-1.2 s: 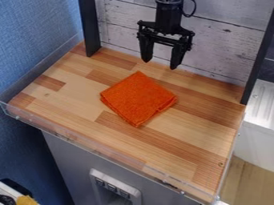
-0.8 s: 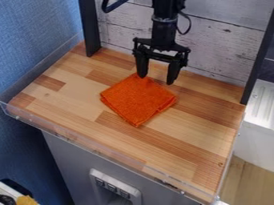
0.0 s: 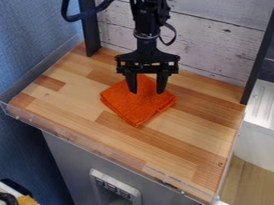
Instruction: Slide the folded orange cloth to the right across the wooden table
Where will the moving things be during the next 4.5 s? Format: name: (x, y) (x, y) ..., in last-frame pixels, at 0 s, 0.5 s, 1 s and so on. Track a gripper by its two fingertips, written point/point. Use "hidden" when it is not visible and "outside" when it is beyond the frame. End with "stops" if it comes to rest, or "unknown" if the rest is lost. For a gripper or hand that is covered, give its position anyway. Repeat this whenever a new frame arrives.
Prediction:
folded orange cloth: (138, 98) (138, 98) (138, 98) (139, 98) (140, 99) (151, 100) (169, 101) (182, 102) (185, 102) (187, 103)
black robot gripper: (134, 93)/(159, 94) (140, 100)/(146, 99) (137, 98)/(141, 97) (137, 101)/(141, 100) (139, 104)/(143, 104) (150, 107)/(154, 107) (167, 108)/(171, 109) (179, 109)/(183, 110) (179, 104)/(192, 108) (177, 96)/(201, 105)

